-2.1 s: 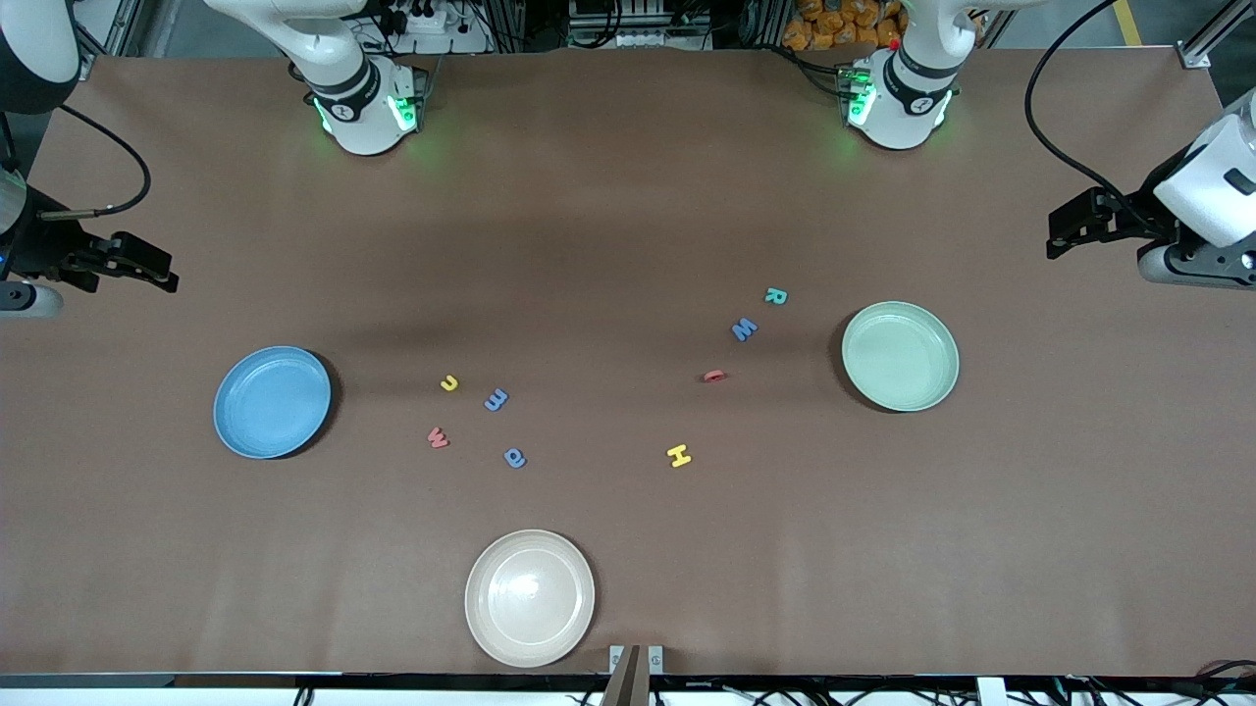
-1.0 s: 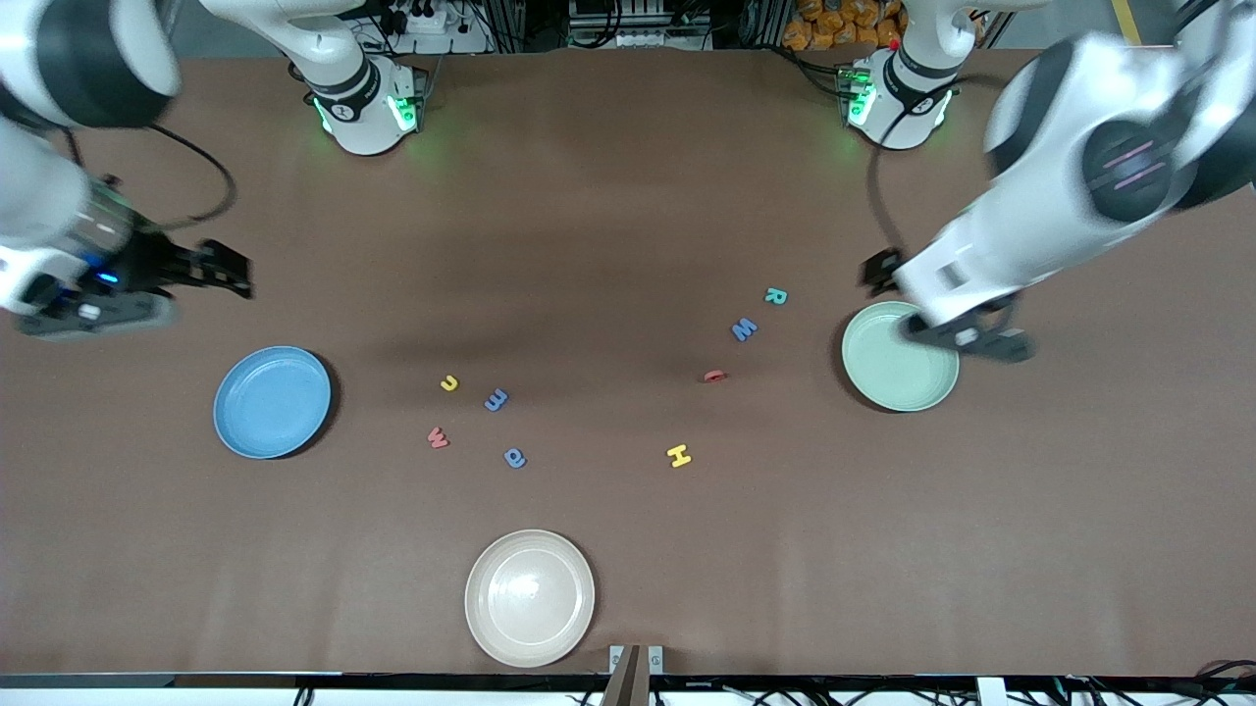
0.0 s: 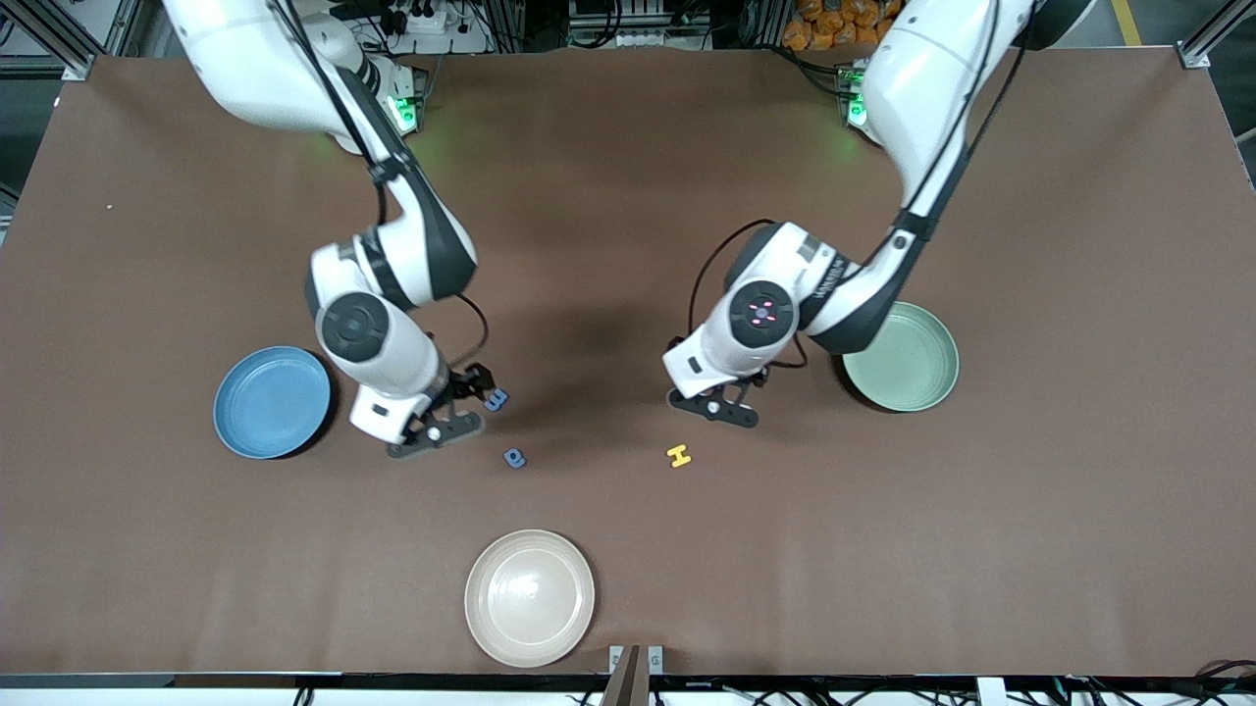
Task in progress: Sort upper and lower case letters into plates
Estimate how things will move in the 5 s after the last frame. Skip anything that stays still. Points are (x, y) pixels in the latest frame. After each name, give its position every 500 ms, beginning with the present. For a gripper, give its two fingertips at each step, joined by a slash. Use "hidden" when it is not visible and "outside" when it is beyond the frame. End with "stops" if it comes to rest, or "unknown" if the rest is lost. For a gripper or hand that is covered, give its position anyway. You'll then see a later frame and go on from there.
robot's left gripper: (684, 365)/(736, 379) (679, 380)/(730, 374) (686, 390)/(731, 368) (689, 395)/(732, 372) (688, 393)/(729, 369) stops
robot's right gripper: (425, 416)/(480, 397) (464, 459)/(516, 438) (491, 453)/(540, 432) (486, 454)/(535, 435) (486, 467)/(532, 442) (487, 469)/(533, 444) (506, 472)/(527, 461) (503, 470)/(519, 461) (419, 470)/(437, 461) (317, 425)/(333, 415) (271, 410)/(291, 398)

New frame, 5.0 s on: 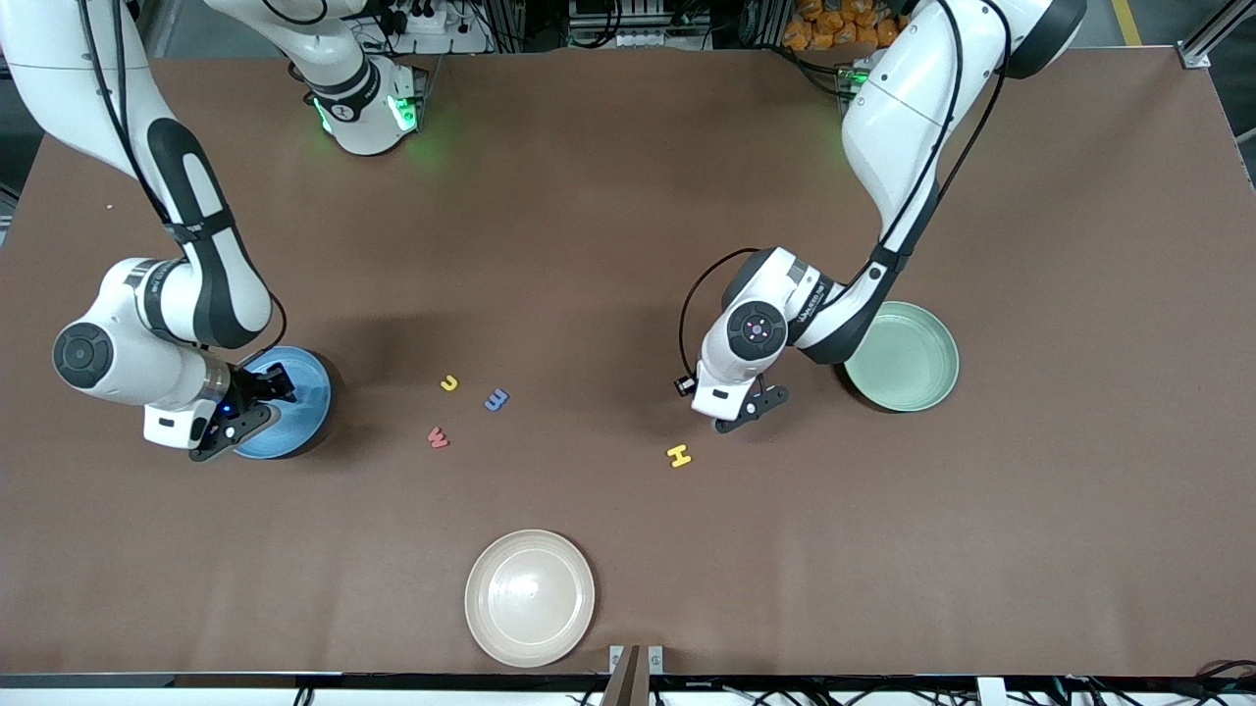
robot's left gripper: (695, 386)/(715, 375) (696, 385)/(714, 376) (698, 384)/(711, 377) (702, 382)/(707, 379) (740, 378)/(745, 376) (841, 370)/(847, 368) (885, 356)/(902, 352) (801, 343)/(849, 328) (738, 316)/(784, 305) (740, 300)/(788, 298) (752, 302)/(799, 314)
robot's right gripper: (271, 410)/(291, 398) (280, 424)/(325, 393) (376, 417)/(422, 390) (407, 412)/(449, 382) (423, 404)/(463, 373) (428, 403)/(467, 371) (430, 400)/(465, 371) (441, 391)/(452, 382) (363, 405)/(377, 397) (260, 414)/(276, 406) (253, 428)/(299, 400)

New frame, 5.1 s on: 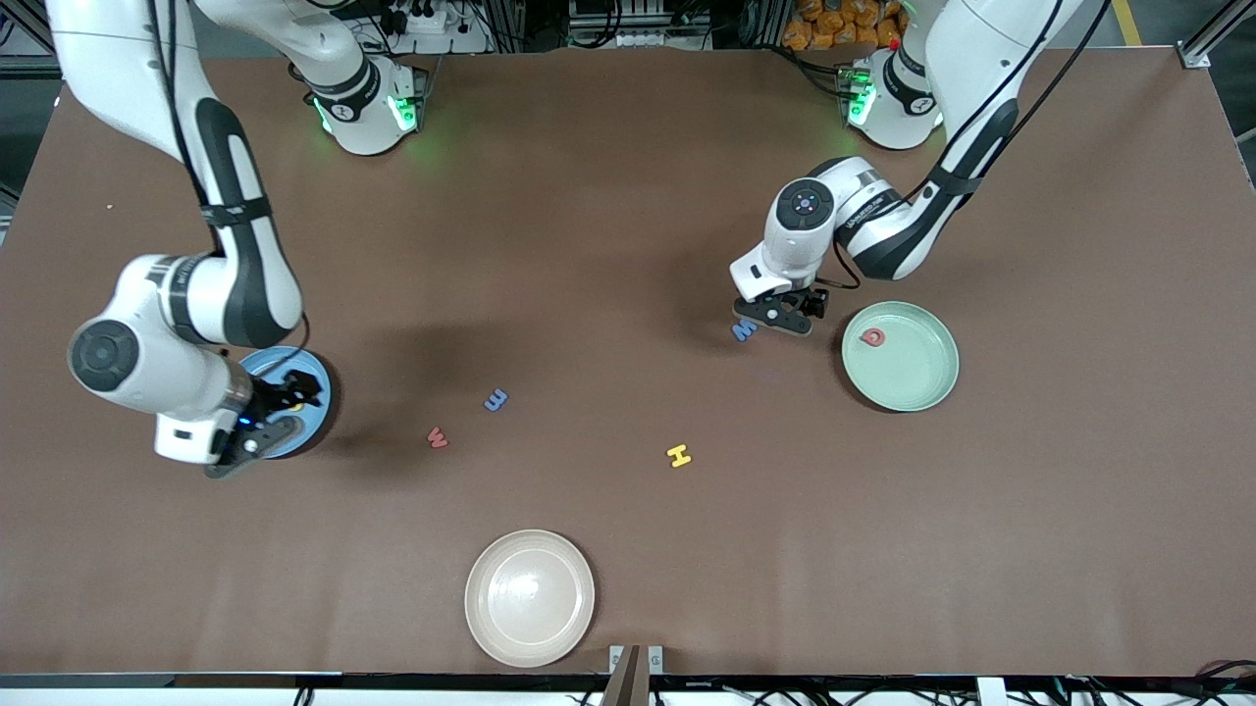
red lowercase w: (438, 437) (438, 437) (438, 437) hidden (438, 437) hidden hidden hidden hidden hidden (283, 422)
robot's left gripper: (755, 302)/(802, 316) (753, 291)/(797, 310) (748, 289)/(787, 308) (769, 295)/(803, 311) (768, 297)/(799, 311) (771, 300)/(793, 310) (773, 302)/(791, 310) (808, 313)/(827, 320) (855, 322)/(875, 331) (900, 329)/(930, 346) (777, 313)/(827, 330)
robot's right gripper: (267, 435)/(316, 403) (350, 454)/(393, 417) (389, 461)/(431, 424) (406, 461)/(449, 428) (410, 461)/(452, 428) (424, 453)/(439, 441) (403, 457)/(416, 446) (284, 446)/(296, 434) (264, 424)/(280, 408) (334, 434)/(376, 400) (431, 406)/(481, 391)

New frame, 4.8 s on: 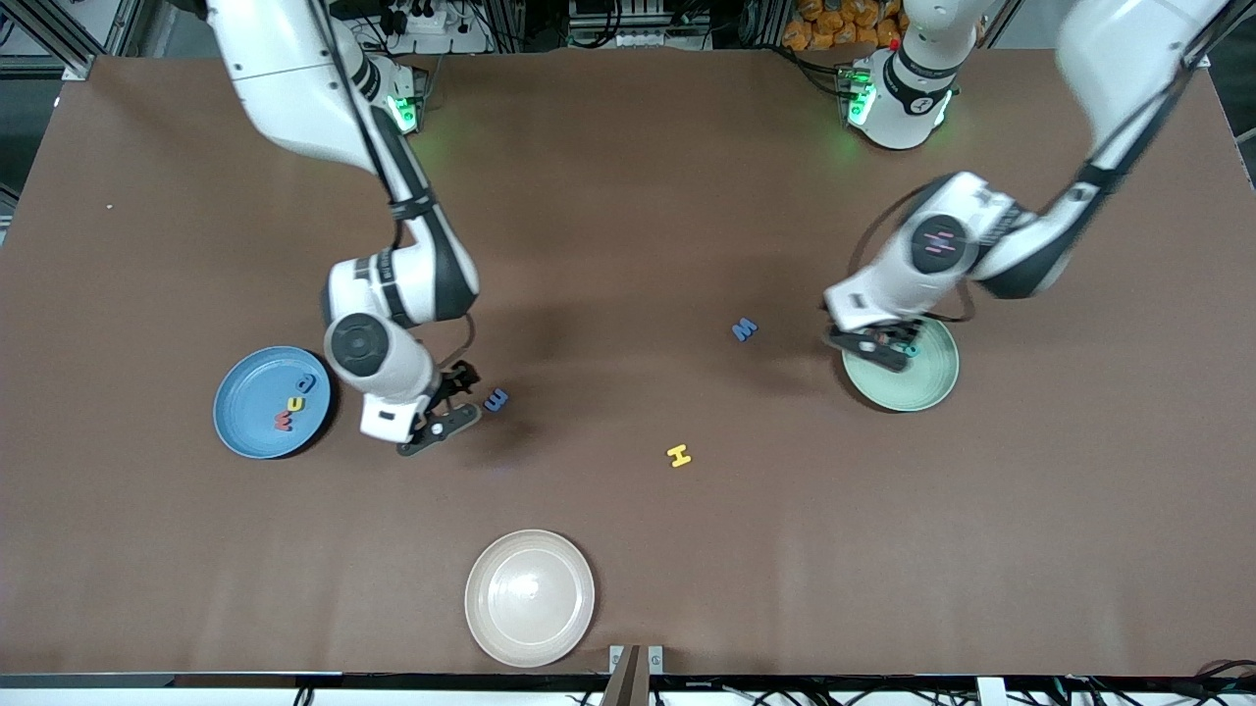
blue lowercase m: (494, 398) hidden hidden hidden hidden hidden hidden hidden hidden hidden (263, 394)
robot's left gripper: (842, 321)/(890, 341) (715, 319)/(767, 326) (726, 345)/(768, 322) (720, 341)/(755, 311) (722, 344)/(749, 319) (729, 346)/(752, 324) (734, 349)/(757, 327) stops
robot's right gripper: (416, 417)/(463, 390) (454, 396)/(504, 403) (485, 391)/(525, 418) (484, 389)/(521, 418) (494, 398)/(511, 411) (483, 400)/(495, 407) (407, 403)/(420, 409) (335, 416)/(350, 420) (254, 417)/(270, 417) (241, 396)/(257, 395) (256, 387)/(271, 387)

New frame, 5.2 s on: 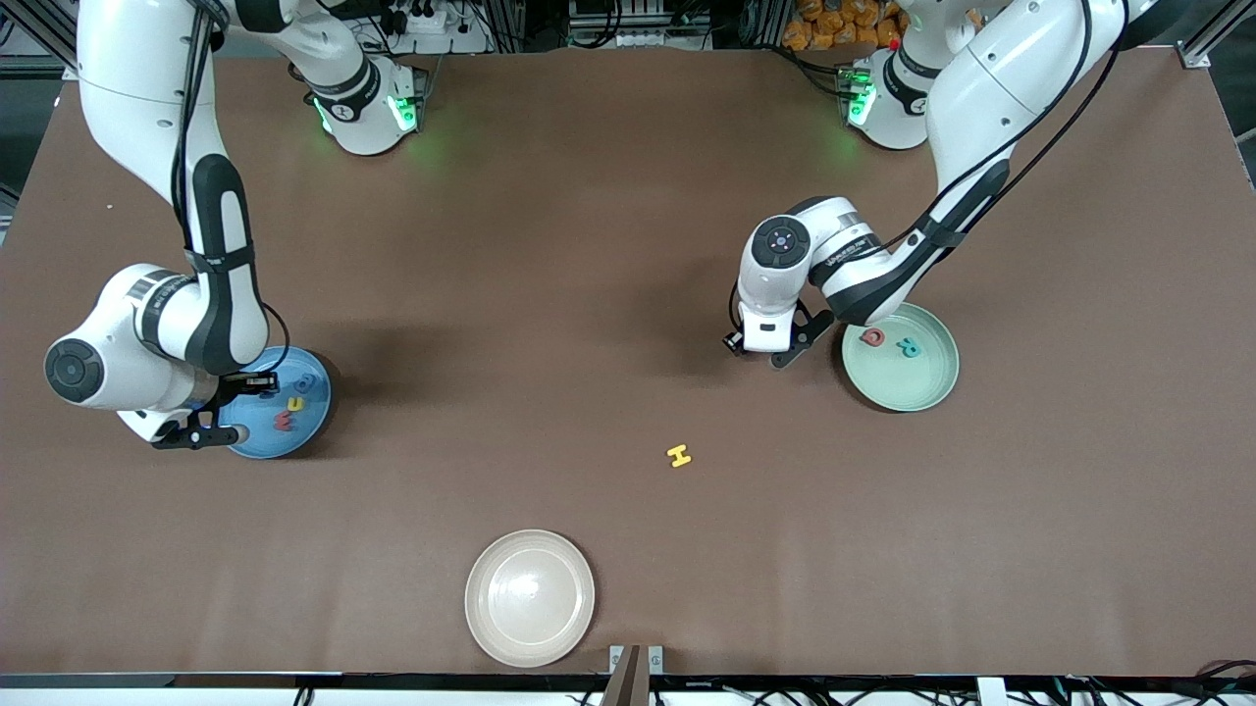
robot's left gripper: (743, 350)/(765, 330) (745, 349)/(761, 335) (771, 360)/(788, 347) (840, 366)/(860, 356) (874, 365)/(895, 357) (834, 367)/(878, 353) (723, 384)/(772, 369) (675, 404)/(727, 416) (701, 432)/(735, 472) (676, 441)/(707, 483) (661, 439)/(691, 481)
robot's right gripper: (260, 388)/(275, 386) (243, 388)/(271, 387) (202, 407)/(256, 403) (184, 410)/(241, 404) (173, 390)/(236, 385) (128, 332)/(201, 322) (84, 282)/(167, 268) (55, 276)/(139, 262) stops

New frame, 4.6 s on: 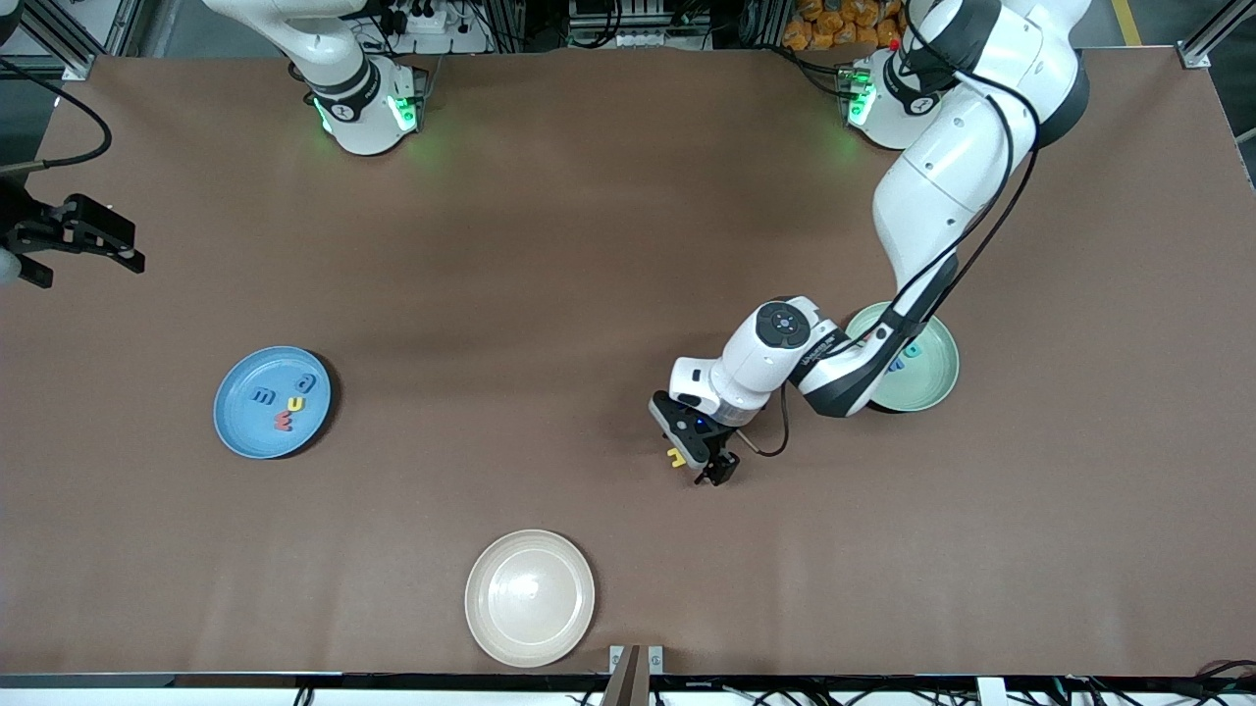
yellow uppercase H: (679, 455) (679, 455) (682, 457) (690, 460) (720, 465) (814, 435) (899, 381) (917, 371) stops
robot's left gripper: (669, 439)/(700, 481) (662, 440)/(693, 482) (666, 446)/(688, 477) (670, 458)/(681, 473) (717, 463)/(730, 478) (799, 430)/(813, 445) (884, 382)/(898, 396) (911, 359)/(930, 375) (939, 361)/(967, 379) (964, 370)/(1008, 394) (988, 379)/(1057, 400)

